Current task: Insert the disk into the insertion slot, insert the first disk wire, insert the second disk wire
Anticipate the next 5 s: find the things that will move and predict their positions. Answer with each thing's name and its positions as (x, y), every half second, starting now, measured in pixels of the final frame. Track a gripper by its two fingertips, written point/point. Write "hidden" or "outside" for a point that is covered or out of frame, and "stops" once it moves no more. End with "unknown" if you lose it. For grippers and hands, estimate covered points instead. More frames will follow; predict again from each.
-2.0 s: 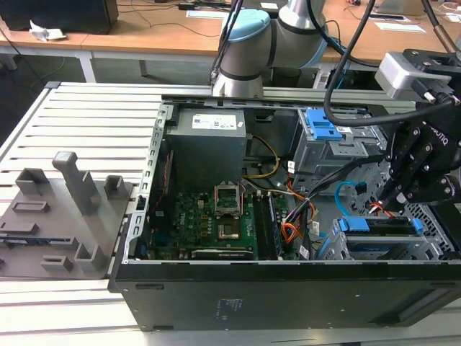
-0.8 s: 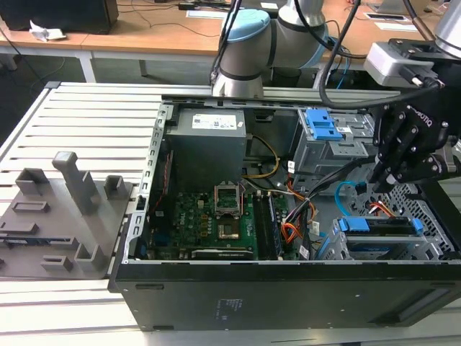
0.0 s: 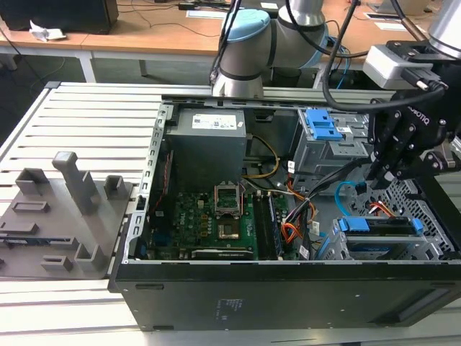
gripper: (373, 180)/(379, 188) (366, 177)/(372, 185) (355, 179)/(360, 187) (354, 183)/(360, 190) (354, 185)/(360, 192) (356, 187)/(358, 190) (356, 187)/(358, 190) (364, 187)/(366, 190) stops

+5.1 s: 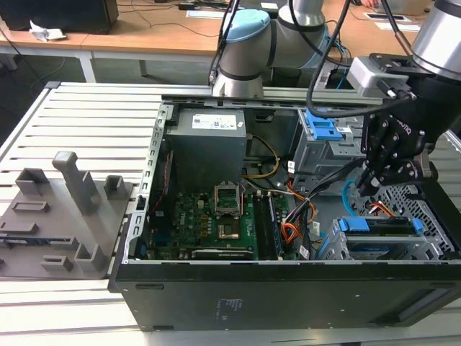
blue SATA cable with black connector: (351, 193) (353, 196) (354, 198) (356, 199) (357, 200) (358, 201) (359, 201) (360, 202) stops
gripper: (364, 188)/(366, 192) (367, 192)/(368, 196) (372, 200)/(374, 204) (374, 204)/(376, 208) (376, 207)/(378, 211) (377, 208)/(379, 212) (380, 211)/(381, 215) (381, 212)/(383, 216) (383, 213)/(385, 217) (383, 215)/(385, 219) (383, 217)/(385, 221)

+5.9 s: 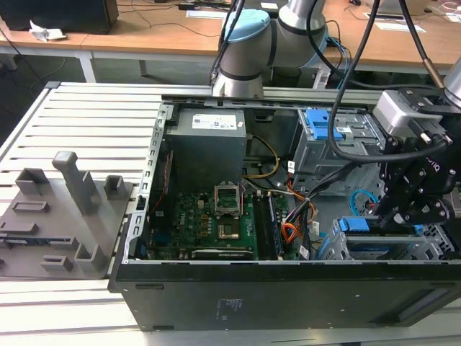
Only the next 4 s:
gripper: (382, 213)/(389, 226) (393, 198)/(401, 211) (402, 187)/(410, 200) (402, 187)/(410, 199) (402, 187)/(410, 199) (406, 192)/(406, 193) (406, 193)/(406, 193) (397, 200)/(397, 200) (384, 202)/(384, 203)

